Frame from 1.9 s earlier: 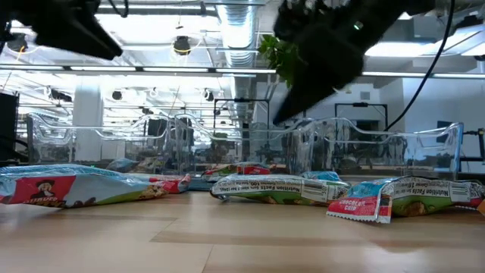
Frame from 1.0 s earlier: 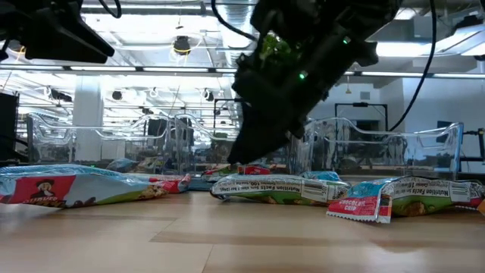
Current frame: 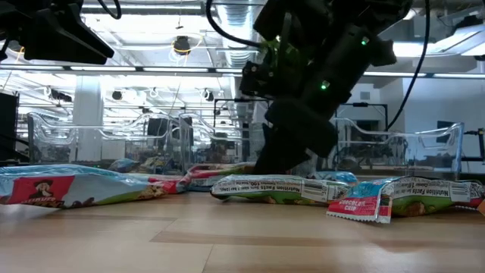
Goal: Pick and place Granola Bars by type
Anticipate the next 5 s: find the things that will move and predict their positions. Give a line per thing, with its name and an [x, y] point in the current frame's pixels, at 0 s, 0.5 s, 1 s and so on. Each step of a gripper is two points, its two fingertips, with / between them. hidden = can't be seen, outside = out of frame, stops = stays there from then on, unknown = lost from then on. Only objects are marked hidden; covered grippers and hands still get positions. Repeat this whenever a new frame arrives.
red-trimmed granola bar: [230, 176] [216, 140] [279, 92] [335, 89] [368, 116] [368, 126] [367, 137] [371, 148] [383, 171] stops
robot's left gripper: [113, 54]/[106, 61] [113, 54]/[106, 61] [113, 56]/[106, 62] [112, 57]/[106, 64] [112, 58]/[105, 64] [112, 58]/[105, 64] [112, 58]/[105, 64] [114, 58]/[108, 64] [117, 63]/[111, 69] [118, 59]/[113, 65] [83, 56]/[55, 54]
robot's right gripper: [252, 188]/[253, 184] [233, 150]/[234, 146] [294, 97]/[295, 94] [348, 91]/[349, 87] [383, 113]/[385, 109] [389, 122]/[390, 117] [377, 132]/[377, 128] [375, 131]/[376, 124] [360, 110]/[364, 101] [340, 47]/[345, 42] [354, 46]/[359, 42]

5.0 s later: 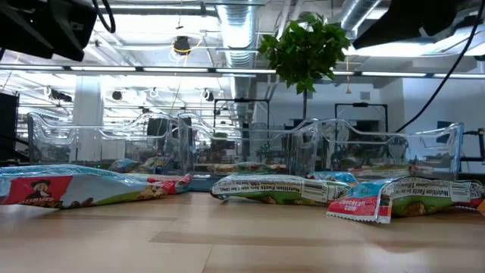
blue granola bar: hidden hidden hidden hidden hidden hidden hidden hidden hidden [44, 131] [117, 66]
robot's left gripper: [83, 56]/[55, 54] [55, 73]/[18, 55] [6, 142]/outside outside outside outside outside outside outside [20, 129]/[12, 131] [118, 67]/[117, 72]
robot's right gripper: [354, 46]/[359, 42] [361, 43]/[366, 40] [342, 32]/[346, 26] [302, 52]/[302, 45] [286, 50]/[283, 44] [286, 52]/[283, 46] [286, 52]/[283, 46] [286, 52]/[283, 47] [287, 53]/[283, 48] [290, 60]/[287, 56] [290, 60]/[287, 56]

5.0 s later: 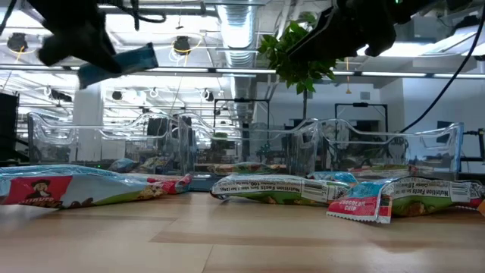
blue granola bar: [117, 66] [108, 99] [130, 158] stops
orange-trimmed granola bar: [324, 181] [324, 181] [324, 181] [324, 181] [324, 181] [324, 181] [324, 181] [326, 182] [328, 182] [318, 174] [306, 163]
robot's left gripper: [118, 67]/[117, 72] [110, 96]/[108, 103] [113, 96]/[109, 108] [133, 48]/[134, 60] [110, 5]/[111, 10] [104, 20]/[103, 28] stops
robot's right gripper: [290, 60]/[287, 56] [290, 59]/[287, 56] [290, 59]/[287, 56] [290, 50]/[284, 51] [299, 79]/[293, 84] [296, 100]/[304, 109] [326, 142]/[344, 146] [326, 171]/[346, 170] [326, 187]/[346, 184] [328, 188]/[339, 184] [321, 179]/[321, 176]

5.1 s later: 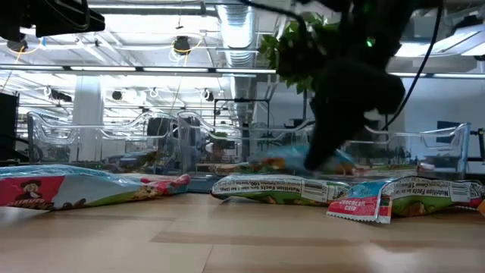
orange-trimmed granola bar: [303, 161] [256, 104] [249, 111] [253, 118] [250, 166] stops
robot's left gripper: [104, 20]/[103, 27] [104, 21]/[103, 28] [104, 21]/[103, 28] [104, 21]/[103, 28] [104, 21]/[103, 28] [103, 30]/[101, 37] [102, 36]/[98, 46] [116, 62]/[107, 72] [140, 82]/[117, 92] [154, 95]/[129, 101] [156, 98]/[131, 102]
robot's right gripper: [310, 168]/[310, 165] [251, 102]/[251, 98] [252, 117]/[253, 114] [254, 124]/[256, 121] [252, 126]/[257, 118] [261, 85]/[263, 76] [324, 30]/[326, 27] [331, 54]/[325, 64] outside/[371, 49] [433, 49]/[382, 94] [402, 152]/[369, 167]

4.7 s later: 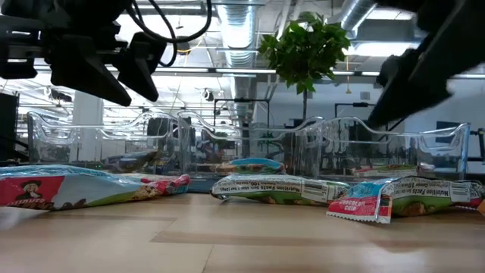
red-trimmed granola bar: [409, 198] [409, 198] [402, 184] [383, 151] [364, 117] [363, 93] [381, 96] [385, 108] [389, 134] [396, 170] [396, 170]
robot's left gripper: [156, 97]/[131, 102] [156, 98]/[131, 102] [157, 96]/[132, 101] [157, 96]/[133, 101] [157, 96]/[133, 101] [157, 96]/[133, 101] [157, 96]/[133, 102] [158, 97]/[133, 102] [158, 96]/[133, 102] [153, 104]/[128, 108] [130, 124]/[97, 124]
robot's right gripper: [417, 87]/[375, 122] [418, 185]/[379, 190] [432, 215]/[408, 210] [413, 208]/[404, 205] [378, 146]/[373, 143] [369, 98]/[368, 93] [380, 102]/[382, 97] [384, 116]/[386, 110] [382, 114]/[387, 107] [371, 113]/[382, 96] [360, 93]/[362, 81]

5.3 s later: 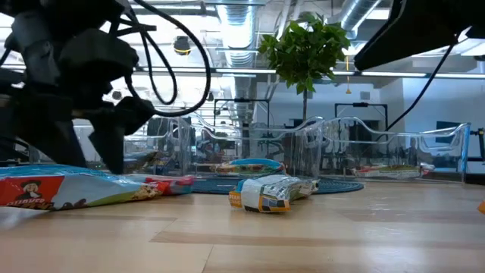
red-trimmed granola bar: [144, 184] [155, 185] [156, 185] [162, 185] [171, 185] [176, 182] [199, 160] [248, 111] [297, 144] [321, 183] [324, 184]
red-trimmed granola bar: [64, 189] [64, 189] [64, 189] [64, 189] [64, 189] [64, 189] [59, 189] [45, 191] stops
robot's left gripper: [115, 176]/[82, 180] [152, 165]/[127, 173] [150, 163]/[122, 170] [160, 185]/[135, 193] [165, 182]/[141, 190] [166, 179]/[153, 185] [159, 176]/[144, 179] [230, 113]/[224, 115] [290, 142]/[288, 146] [293, 144]/[285, 155] [239, 139]/[205, 145]
robot's right gripper: [357, 68]/[356, 62] [355, 68]/[354, 62] [354, 67]/[354, 62] [354, 66]/[353, 62] [353, 66]/[353, 62] [346, 74]/[348, 69] [347, 76]/[348, 71] [346, 77]/[347, 72] [347, 79]/[348, 74] [352, 124]/[348, 113] [333, 172]/[328, 155]

